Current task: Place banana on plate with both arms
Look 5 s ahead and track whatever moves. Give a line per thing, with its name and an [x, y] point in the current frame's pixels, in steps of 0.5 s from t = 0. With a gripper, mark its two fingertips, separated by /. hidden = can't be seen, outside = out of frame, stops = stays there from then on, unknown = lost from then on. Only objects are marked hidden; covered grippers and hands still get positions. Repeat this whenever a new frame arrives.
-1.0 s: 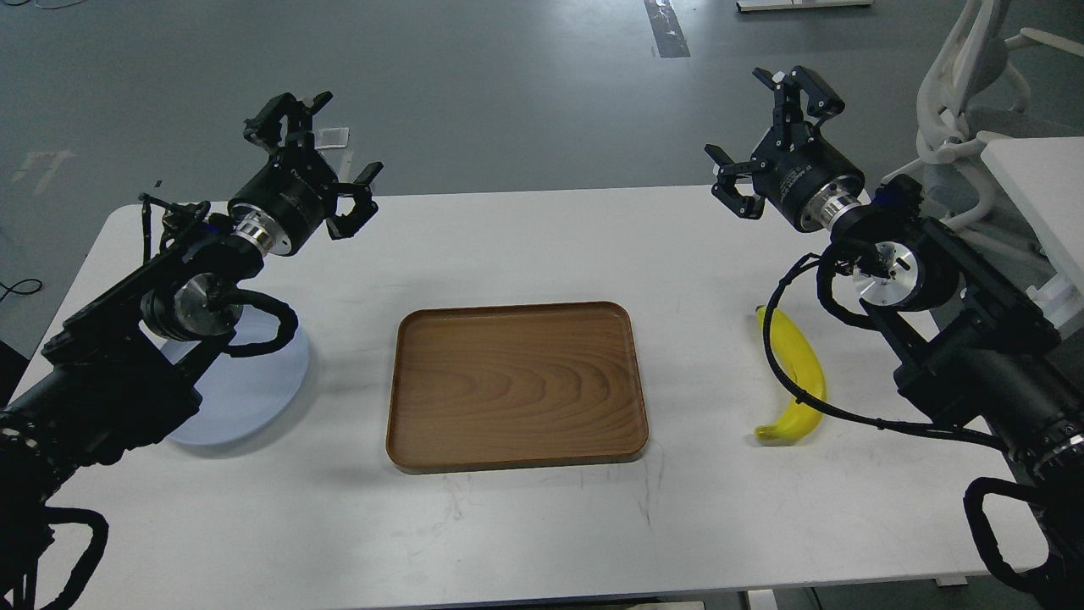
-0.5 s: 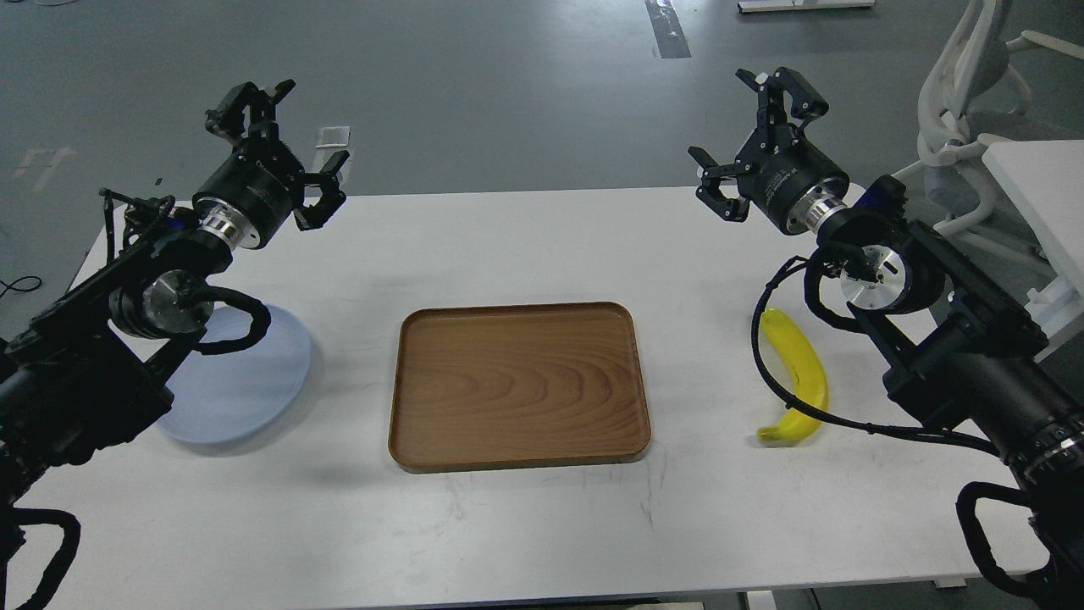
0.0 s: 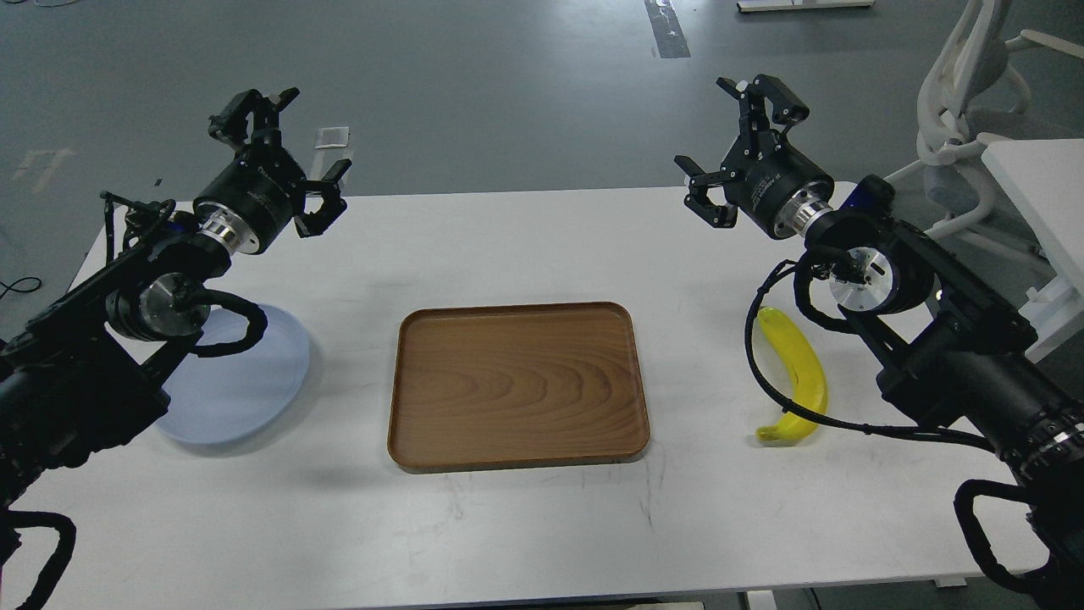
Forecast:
robot's left gripper: [287, 87]/[339, 151] [297, 92]/[347, 157] [292, 84]/[343, 150] [319, 111]/[363, 177] [331, 118]/[376, 182] [282, 48]/[288, 105] [155, 241]/[93, 244] [154, 350]/[90, 351] [180, 359]/[134, 362] [157, 364]/[147, 365] [142, 361]/[142, 361]
robot's right gripper: [722, 83]/[681, 153] [702, 67]/[666, 142] [713, 31]/[679, 113] [673, 67]/[645, 144] [663, 78]/[635, 154] [668, 102]/[640, 176] [699, 105]/[664, 176] [709, 105]/[674, 176] [719, 107]/[683, 178] stops

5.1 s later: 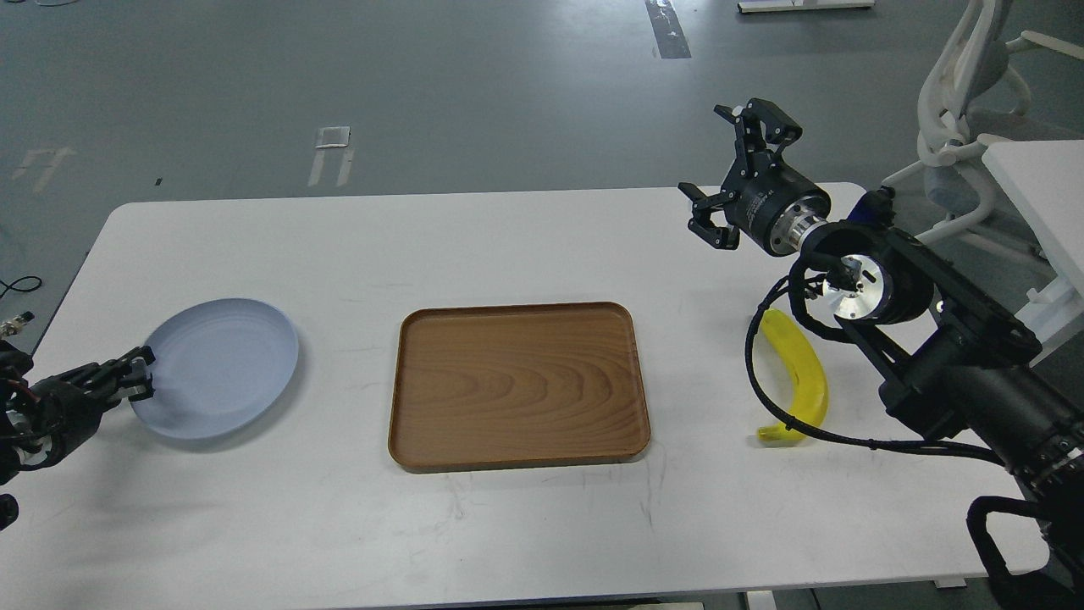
light blue plate: [215, 368] [349, 278] [489, 322] [538, 370] stops
yellow banana: [801, 376] [801, 376] [801, 376] [801, 376] [801, 376] [801, 376] [801, 376] [790, 365] [693, 285] [586, 326] [574, 345]
robot's left gripper: [146, 355]/[146, 355] [286, 255]/[286, 255] [472, 304]/[472, 304] [495, 325]/[476, 320] [492, 233]/[450, 243] [409, 51]/[428, 126] [385, 44]/[412, 118] [372, 43]/[399, 117] [371, 47]/[398, 120] [349, 44]/[377, 117] [343, 42]/[371, 116]
robot's right gripper: [720, 110]/[685, 180] [741, 82]/[700, 153] [759, 50]/[712, 123] [769, 43]/[720, 116] [778, 57]/[733, 130] [794, 245]/[846, 264] [800, 343]/[857, 333] [788, 363]/[806, 361] [696, 269]/[704, 267] [568, 314]/[576, 308] [573, 336]/[585, 329]

